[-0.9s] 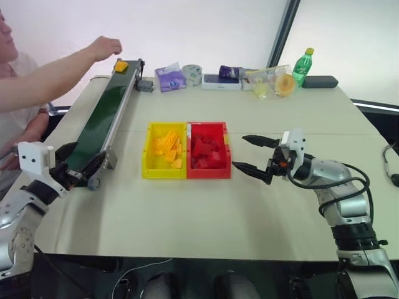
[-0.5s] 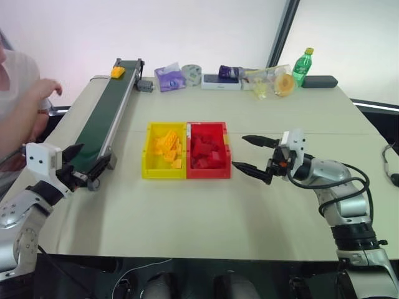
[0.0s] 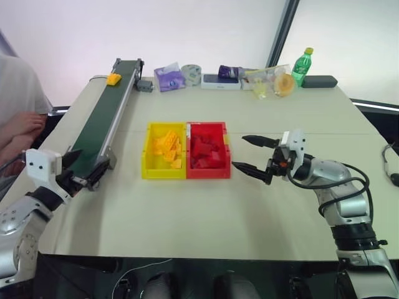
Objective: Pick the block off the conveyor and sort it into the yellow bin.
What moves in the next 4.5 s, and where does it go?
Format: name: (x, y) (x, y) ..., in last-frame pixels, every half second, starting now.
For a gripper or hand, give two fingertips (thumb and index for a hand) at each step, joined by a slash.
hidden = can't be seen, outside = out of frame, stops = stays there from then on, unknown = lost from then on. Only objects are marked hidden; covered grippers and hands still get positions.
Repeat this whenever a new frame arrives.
yellow block: (113, 79) (109, 88) (104, 97) (99, 108) (92, 120) (84, 132) (80, 141) (97, 144) (125, 144) (154, 143)
left gripper: (82, 149)/(109, 159) (42, 148)/(75, 150) (46, 148)/(78, 150) (43, 146)/(75, 149) (51, 139)/(78, 143) (59, 136)/(84, 141) (69, 141)/(87, 144) (89, 140)/(107, 144) (118, 134)/(138, 140) (147, 129)/(169, 137)
right gripper: (242, 137)/(232, 163) (237, 137)/(229, 163) (235, 139)/(227, 164) (235, 139)/(227, 164) (233, 139)/(225, 164) (233, 139)/(224, 164) (233, 139)/(224, 164) (234, 139)/(225, 165) (236, 140)/(227, 165) (238, 140)/(228, 166)
human hand: (39, 124)/(46, 119) (28, 125)/(34, 120) (15, 129)/(20, 124) (1, 133)/(5, 128) outside outside outside outside outside (4, 131)/(9, 125)

